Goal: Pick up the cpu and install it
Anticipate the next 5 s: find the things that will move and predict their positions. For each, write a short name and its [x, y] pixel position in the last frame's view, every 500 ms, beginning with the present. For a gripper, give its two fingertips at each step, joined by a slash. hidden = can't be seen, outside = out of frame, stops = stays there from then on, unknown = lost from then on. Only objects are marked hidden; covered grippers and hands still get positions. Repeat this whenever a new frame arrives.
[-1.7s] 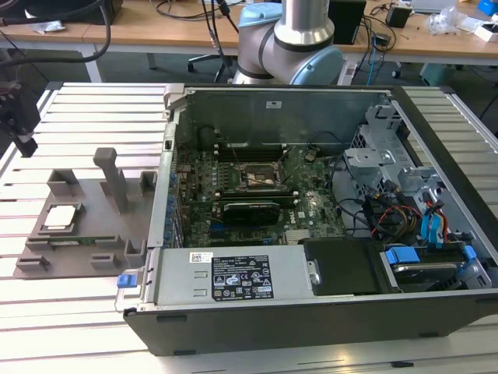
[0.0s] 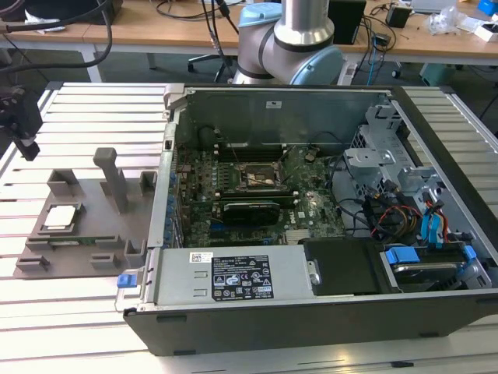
gripper: [39, 160]/outside [39, 161]/outside [40, 162]/[0, 161] [41, 163]/[1, 162] [42, 165]/[3, 164] [45, 169]/[6, 169] [45, 170]/[7, 170] [46, 171]/[8, 171] stops

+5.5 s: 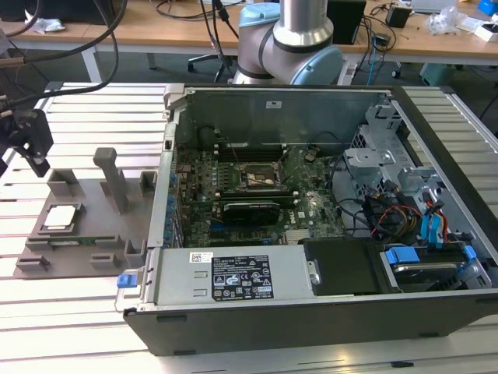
gripper: [48, 175]/[11, 175] [49, 176]/[11, 176] [50, 177]/[12, 177] [51, 179]/[13, 178] [52, 180]/[14, 179] [52, 181]/[15, 180] [53, 182]/[16, 181] [53, 183]/[16, 182] stops

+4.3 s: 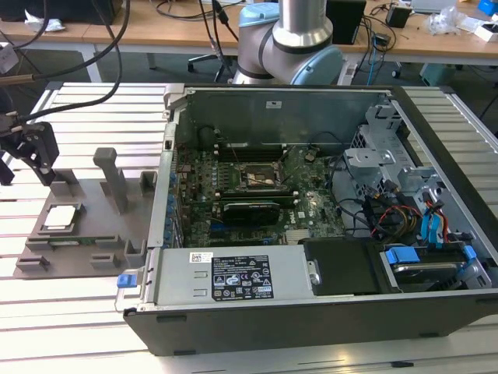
gripper: [54, 184]/[17, 183] [55, 185]/[18, 184] [55, 186]/[19, 185] [56, 186]/[19, 186] [56, 187]/[20, 186] [57, 188]/[21, 188] [58, 190]/[22, 189] [60, 191]/[24, 191] stops

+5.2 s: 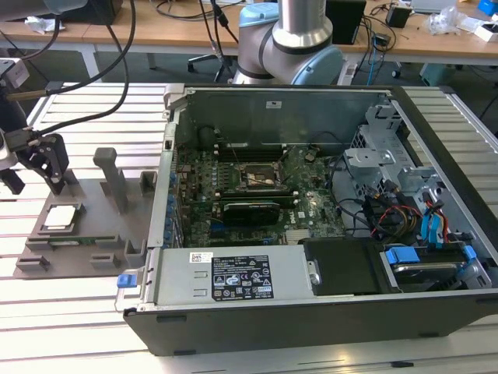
gripper: [63, 192]/[28, 192] [65, 192]/[30, 192] [67, 192]/[32, 192] [68, 193]/[32, 193] [69, 193]/[33, 194] [69, 194]/[34, 194] [70, 195]/[34, 195] [71, 196]/[36, 196] [72, 197]/[37, 197] stops

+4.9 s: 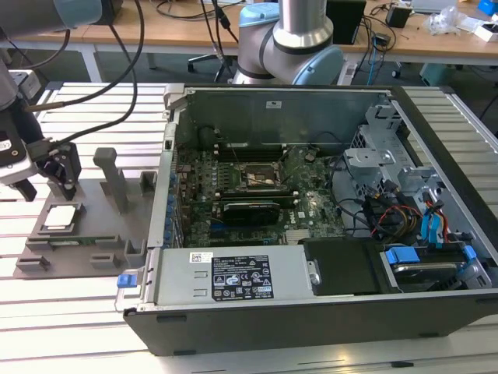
gripper: [75, 197]/[40, 199] [76, 197]/[40, 201] [77, 199]/[41, 202] [78, 201]/[42, 204] [78, 202]/[43, 205] [79, 204]/[44, 207] [80, 205]/[45, 208] [81, 206]/[46, 209] stops

